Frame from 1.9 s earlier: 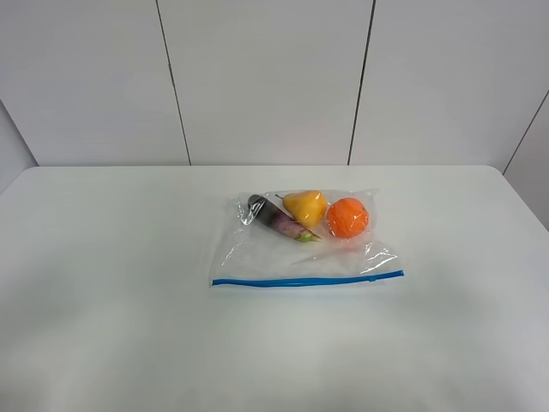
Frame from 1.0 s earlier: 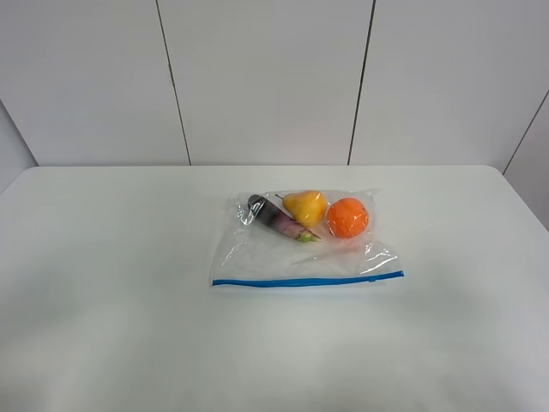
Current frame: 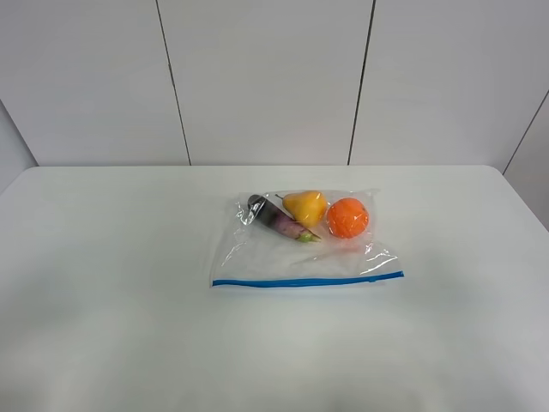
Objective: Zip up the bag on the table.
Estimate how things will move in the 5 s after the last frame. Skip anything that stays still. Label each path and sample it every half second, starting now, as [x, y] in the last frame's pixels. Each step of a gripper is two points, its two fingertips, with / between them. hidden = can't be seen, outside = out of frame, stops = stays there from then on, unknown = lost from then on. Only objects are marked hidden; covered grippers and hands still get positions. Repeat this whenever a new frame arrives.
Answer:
clear zip bag with produce: [305, 240] [305, 240] [305, 240] [305, 240] [305, 240] [305, 240] [305, 241] [303, 242] [301, 234] [300, 224] [299, 214]
right gripper: outside [534, 206]/[547, 225] [450, 222]/[500, 238] [411, 240]/[456, 255] [391, 264]/[430, 280] [386, 270]/[415, 285] [388, 272]/[399, 279] [387, 274]/[390, 277] [383, 262]/[387, 266] [380, 248]/[383, 252] [377, 237]/[380, 241]

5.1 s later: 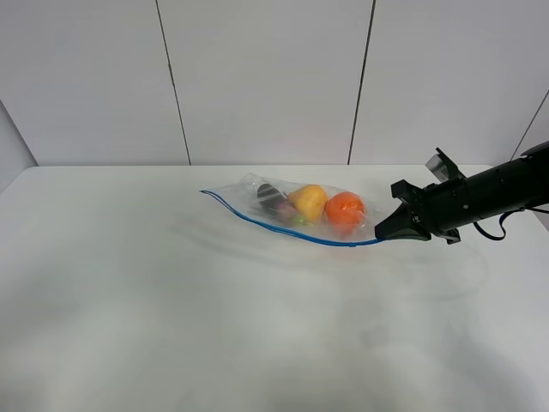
left gripper: outside outside outside [102, 178]/[82, 163] [166, 201]/[150, 178] [268, 219]/[252, 200] [327, 218]/[317, 205] [348, 235]/[338, 223] [353, 239]/[346, 230] [349, 235]/[343, 228] [347, 237]/[342, 231]
right gripper: [376, 234]/[379, 239] [376, 234]/[379, 239] [376, 234]/[379, 239] [376, 234]/[379, 239] [375, 234]/[379, 239] [374, 235]/[377, 239] [374, 235]/[377, 239] [373, 235]/[376, 239] [370, 233]/[373, 238] [366, 229]/[369, 233] [365, 227]/[368, 232]

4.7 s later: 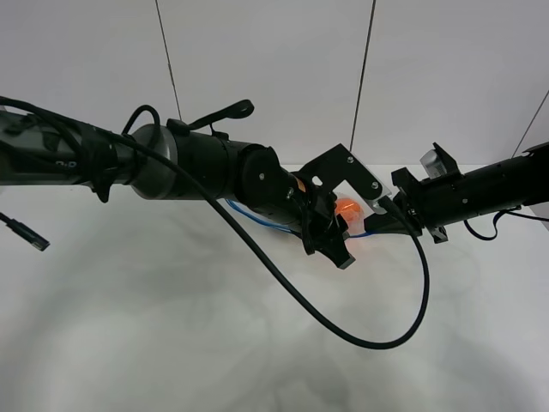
left gripper: [347, 233]/[342, 227] [347, 239]/[342, 233] [350, 243]/[345, 239] [353, 242]/[349, 238] [353, 240]/[350, 238] [335, 238]/[333, 236] [313, 236]/[310, 234] [290, 234]/[287, 232] [261, 212]/[258, 210] [231, 190]/[229, 187] [219, 189]/[217, 186]

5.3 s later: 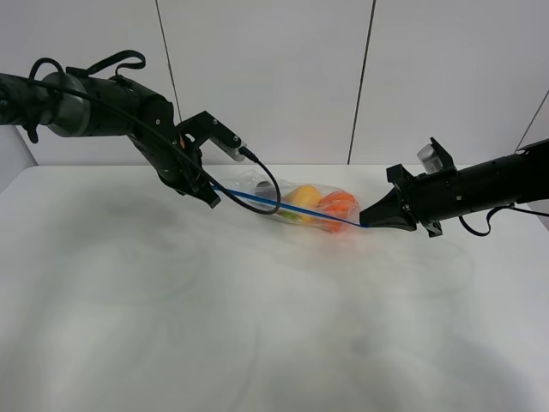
left gripper: [212, 189]/[210, 186] [202, 193]/[196, 191] [158, 204]/[142, 201] [103, 223]/[80, 218] [75, 221]/[50, 220] [50, 193]/[21, 193] outside outside outside outside outside
right gripper: [360, 222]/[364, 227] [365, 228]/[369, 232] [370, 233]/[374, 237] stops

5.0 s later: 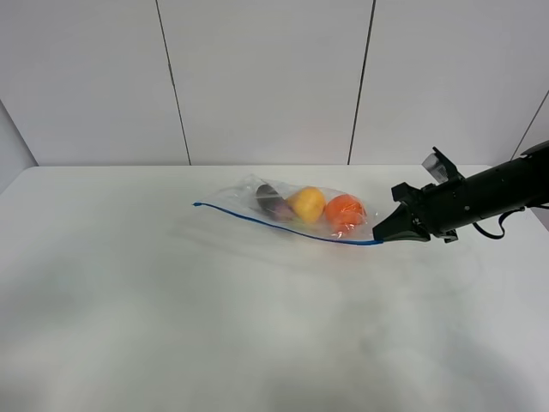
clear zip bag with produce: [295, 211] [295, 212] [295, 212] [295, 213] [295, 213] [292, 219] [290, 235] stops
right gripper: [373, 236]/[377, 240] [373, 236]/[377, 240] [373, 236]/[377, 240] [373, 236]/[377, 240] [373, 236]/[377, 240] [368, 233]/[382, 242] [359, 212]/[388, 230] [419, 220]/[468, 223] [452, 227]/[511, 225] [468, 207]/[532, 205] [502, 163]/[547, 161]

